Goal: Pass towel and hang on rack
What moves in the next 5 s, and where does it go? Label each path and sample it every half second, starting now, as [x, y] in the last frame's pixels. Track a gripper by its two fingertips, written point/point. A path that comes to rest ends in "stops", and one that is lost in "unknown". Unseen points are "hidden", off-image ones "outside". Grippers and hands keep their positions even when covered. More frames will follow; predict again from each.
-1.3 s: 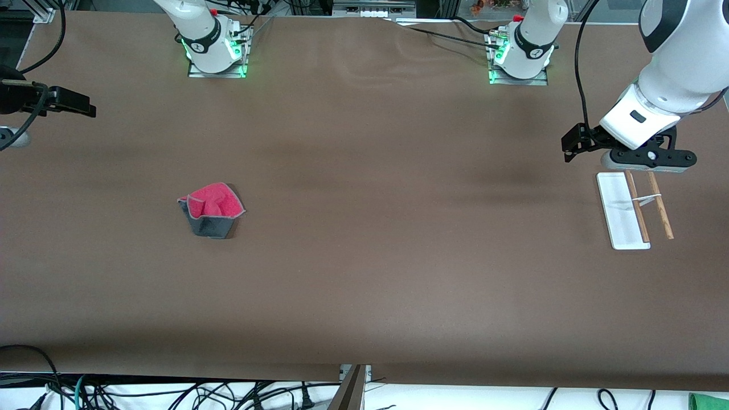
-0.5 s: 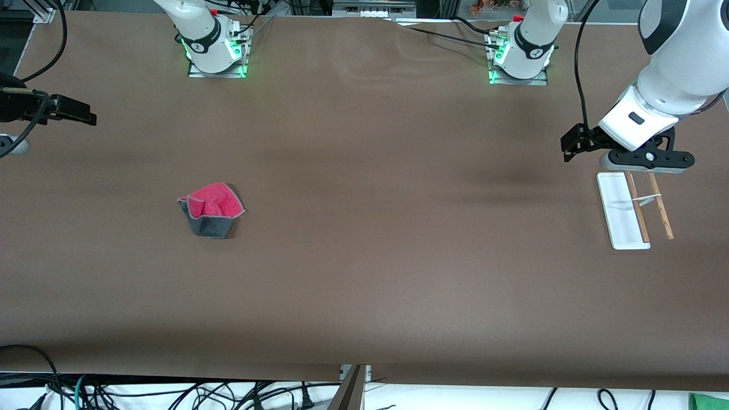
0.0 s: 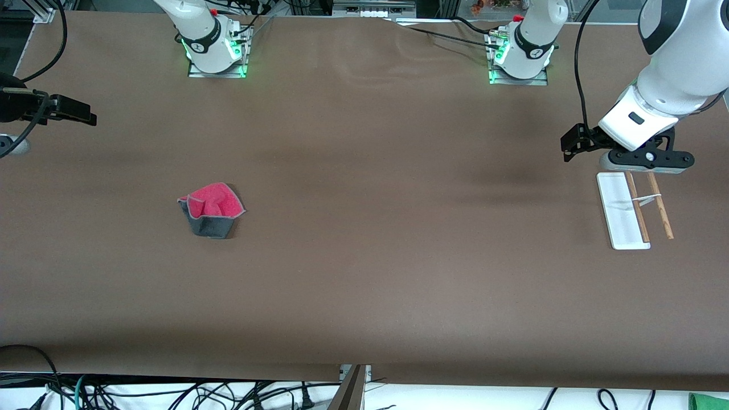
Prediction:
pink and grey towel: [213, 211] [213, 211] [213, 211] [213, 211] [213, 211] [213, 211] [213, 211] [214, 211] [220, 213] [252, 228] [330, 215]
robot's left gripper: [567, 157]/[611, 160] [567, 157]/[611, 160] [567, 157]/[611, 160] [567, 155]/[610, 158] [567, 155]/[610, 158] [567, 155]/[610, 158] [566, 154]/[610, 157] [566, 154]/[610, 157] [566, 154]/[610, 157] [566, 155]/[609, 157] [556, 146]/[594, 155]
robot's right gripper: [49, 120]/[94, 121] [45, 132]/[91, 133] [93, 171]/[134, 169] [141, 208]/[175, 198] [182, 217]/[210, 203] [183, 217]/[210, 200] [181, 213]/[205, 199] [194, 200]/[197, 198] [203, 203]/[204, 203] [241, 203]/[242, 202] [309, 178]/[309, 177]

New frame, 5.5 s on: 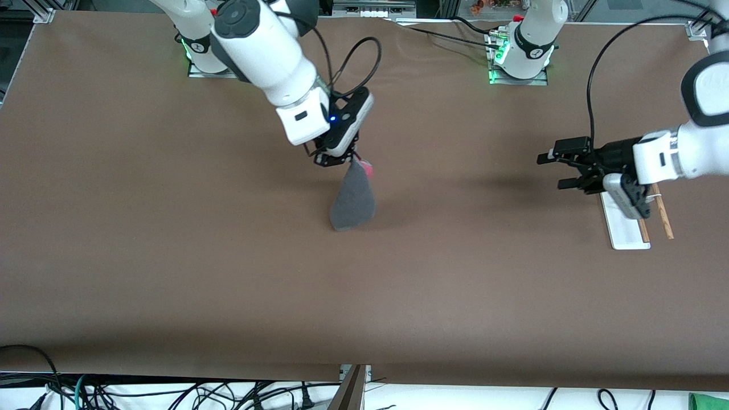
pink and grey towel: [354, 197] [391, 183] [404, 193] [411, 184] [419, 174] [425, 168] [427, 170] [429, 172] [443, 181] [466, 194] [552, 203]
robot's left gripper: [538, 160]/[557, 183] [502, 165]/[503, 198] [470, 167]/[464, 203] [458, 166]/[449, 201] [445, 147]/[434, 179] [448, 135]/[434, 166] [444, 135]/[434, 154] [438, 146]/[437, 147] [445, 153]/[444, 154] [474, 164]/[474, 165] [585, 178]/[585, 179]
robot's right gripper: [355, 162]/[356, 161] [393, 157]/[393, 157] [414, 156]/[415, 155] [425, 149]/[426, 149] [438, 139]/[438, 139] [442, 138]/[442, 138] [441, 140]/[441, 139] [439, 144]/[439, 144] [428, 159]/[439, 144] [367, 189]/[396, 159] [229, 212]/[271, 191]

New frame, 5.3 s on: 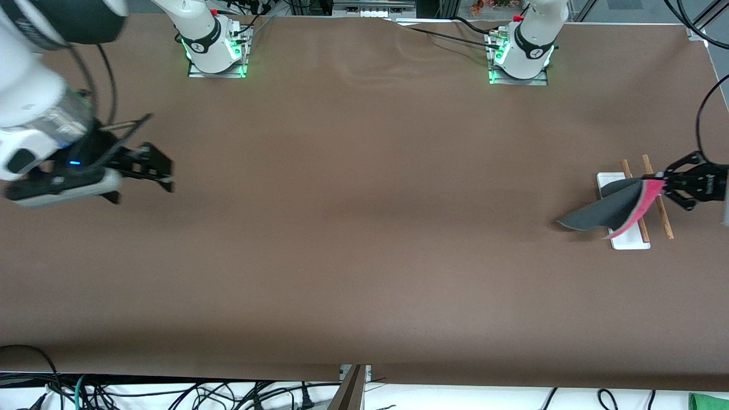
pink and grey towel: [617, 207] [642, 200] [654, 196] [646, 194] [638, 194] stops
robot's left gripper: [642, 178]/[642, 179] [681, 170]/[681, 171] [700, 176]/[700, 177] [701, 175]/[707, 190] outside outside [688, 171]/[725, 189] [624, 147]/[671, 152] [625, 140]/[673, 145] [608, 136]/[655, 142] [615, 135]/[662, 140]
robot's right gripper: [119, 199]/[168, 189] [46, 147]/[96, 148] [41, 133]/[92, 133] [43, 134]/[93, 134] [42, 134]/[93, 134] [34, 133]/[85, 135] stops

